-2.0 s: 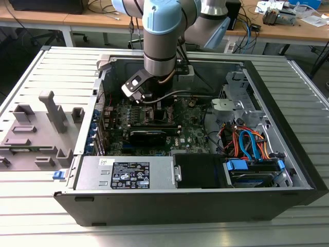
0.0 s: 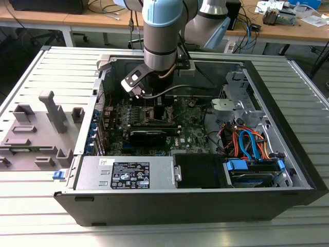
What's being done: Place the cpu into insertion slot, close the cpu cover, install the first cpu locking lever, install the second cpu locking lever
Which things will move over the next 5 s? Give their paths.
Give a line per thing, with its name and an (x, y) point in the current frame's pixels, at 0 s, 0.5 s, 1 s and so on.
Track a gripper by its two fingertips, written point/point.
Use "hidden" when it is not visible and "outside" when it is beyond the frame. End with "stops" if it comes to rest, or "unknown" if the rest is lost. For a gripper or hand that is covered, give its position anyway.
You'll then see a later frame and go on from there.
gripper: (158, 119)/(157, 107) (158, 118)/(157, 108) (157, 114)/(157, 112) (157, 113)/(157, 113) (157, 113)/(157, 113) (157, 113)/(157, 112) stops

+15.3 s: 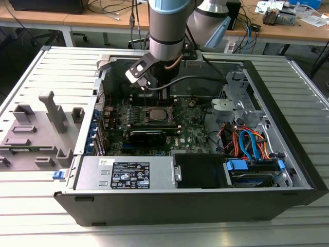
gripper: (162, 106)/(162, 106) (162, 105)/(162, 104) (163, 103)/(163, 103) (165, 103)/(165, 102) (167, 103)/(167, 103) (171, 103)/(171, 103) (174, 102)/(174, 102) (177, 101)/(177, 100) (180, 100)/(180, 100) (184, 100)/(184, 100) (187, 101)/(187, 100)

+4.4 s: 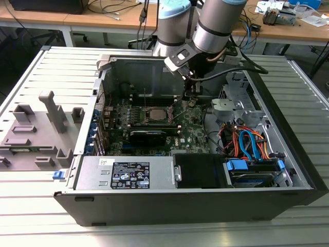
gripper: (184, 100)/(184, 100) (186, 100)/(186, 100) (187, 102)/(187, 101) (188, 102)/(188, 102) (192, 102)/(192, 102) (193, 102)/(193, 102) (192, 106)/(192, 105) (189, 107)/(189, 106) (186, 107)/(186, 107) (184, 107)/(184, 107) (181, 107)/(181, 107)

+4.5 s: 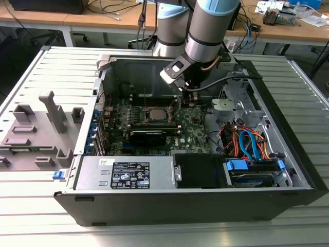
metal CPU socket cover: (175, 109) (173, 108) (172, 108) (170, 108) (161, 113) (158, 114) stops
gripper: (184, 107)/(184, 107) (181, 107)/(181, 107) (178, 107)/(177, 107) (176, 107)/(176, 107) (174, 107)/(174, 107) (172, 107)/(172, 107) (167, 108)/(167, 108) (164, 108)/(164, 108) (161, 110)/(161, 110) (158, 113)/(158, 112) (153, 114)/(153, 114)

